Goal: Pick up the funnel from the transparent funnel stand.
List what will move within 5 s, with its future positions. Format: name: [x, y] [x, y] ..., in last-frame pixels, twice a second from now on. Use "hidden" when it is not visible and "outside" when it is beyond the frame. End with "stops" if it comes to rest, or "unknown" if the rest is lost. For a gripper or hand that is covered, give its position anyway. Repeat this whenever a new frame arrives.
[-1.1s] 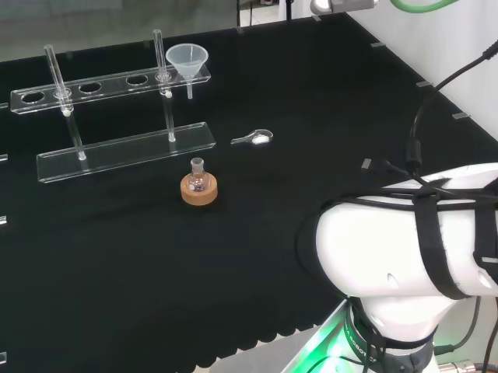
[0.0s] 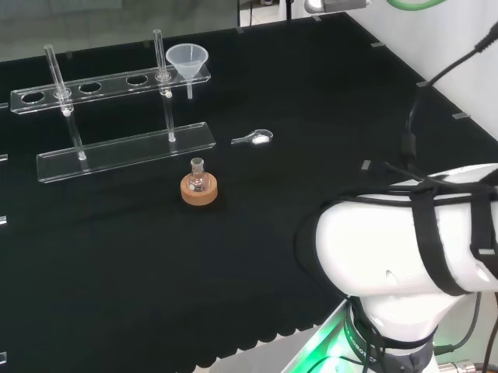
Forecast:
translucent plastic funnel: [188, 62] [188, 62] [188, 62] [188, 62] [188, 62] [188, 62] [188, 62] [188, 62] [188, 62] [187, 62] [184, 45]
robot's hand: outside outside outside outside [178, 19] [177, 37] [175, 47] [176, 53] [179, 60] [188, 63] [186, 47]

